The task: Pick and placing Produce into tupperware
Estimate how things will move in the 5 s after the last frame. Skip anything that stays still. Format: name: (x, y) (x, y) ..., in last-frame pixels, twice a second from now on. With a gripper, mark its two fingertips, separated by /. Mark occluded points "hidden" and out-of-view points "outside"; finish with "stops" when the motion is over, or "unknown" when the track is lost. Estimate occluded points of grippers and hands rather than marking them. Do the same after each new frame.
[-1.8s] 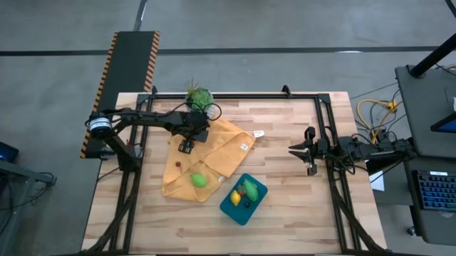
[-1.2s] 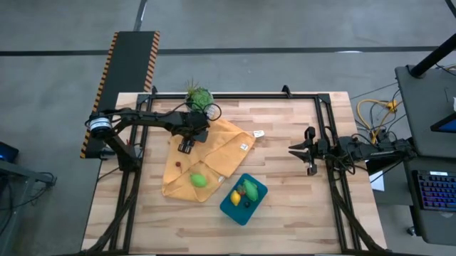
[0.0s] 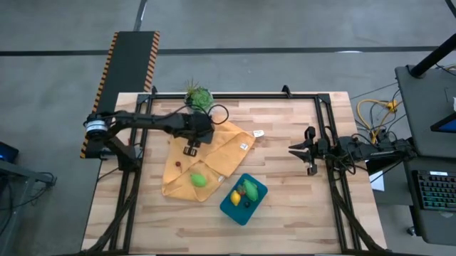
orange toy carrot: hidden hidden (234, 170) (244, 184) (247, 192) (245, 195) (242, 201) (239, 208) stops
robot's left gripper: (204, 133)/(202, 138) (222, 147)/(221, 152) (240, 165)/(238, 171) (251, 181)/(248, 188) (255, 190)/(252, 196) (252, 194)/(249, 199) (252, 192)/(247, 201) (248, 184)/(243, 194) (237, 153)/(236, 164) (195, 151)/(198, 160) (181, 156)/(181, 166)

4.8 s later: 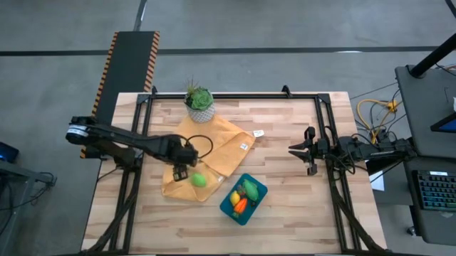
small red grape: hidden hidden hidden hidden hidden hidden hidden (225, 174) (238, 185) (244, 191) (247, 197)
robot's left gripper: (184, 155)/(186, 164) (182, 157)/(182, 167) (182, 160)/(181, 169) (182, 162)/(182, 167) (181, 164)/(181, 167) (183, 164)/(183, 165) (200, 163)/(200, 164) (227, 172)/(227, 173) (242, 186)/(242, 187) (249, 191)/(248, 192) (250, 189)/(248, 192)

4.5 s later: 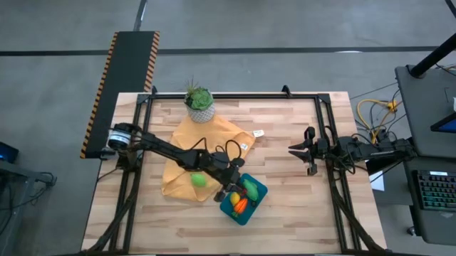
small red grape: (244, 191) (247, 197) (249, 201) stops
green toy lime: (198, 180) (198, 180) (198, 180) (198, 180) (198, 180) (199, 180) (200, 180) (200, 179) (200, 178) (203, 177) (221, 177)
robot's left gripper: (249, 191)/(248, 192) (250, 189)/(248, 192) (238, 186)/(236, 190) (213, 171)/(212, 176) (206, 167)/(201, 182) (201, 171)/(196, 185) (204, 172)/(199, 185) (205, 173)/(200, 185) (205, 174)/(201, 183) (207, 172)/(204, 181) (225, 171)/(221, 181)

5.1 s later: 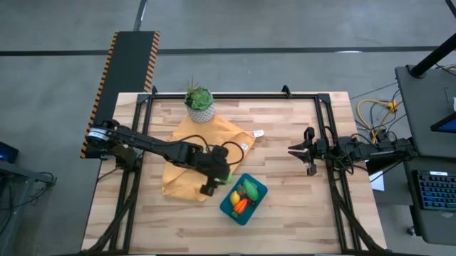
green toy lime: (225, 177) (239, 184) (250, 192) (245, 200) (244, 200) (246, 202) (249, 204) stops
robot's left gripper: (229, 171)/(226, 181) (251, 176)/(247, 187) (257, 186)/(252, 196) (253, 196)/(246, 205) (252, 196)/(245, 205) (252, 195)/(246, 205) (257, 190)/(248, 205) (241, 161)/(236, 179) (205, 129)/(207, 145) (202, 126)/(202, 127) (176, 126)/(176, 126)

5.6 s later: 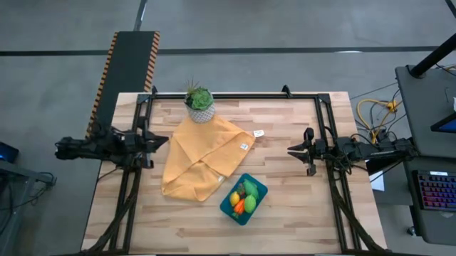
robot's left gripper: (169, 137)/(169, 137) (175, 144)/(175, 144) (178, 148)/(178, 148) (179, 150)/(179, 150) (179, 153)/(179, 153) stops

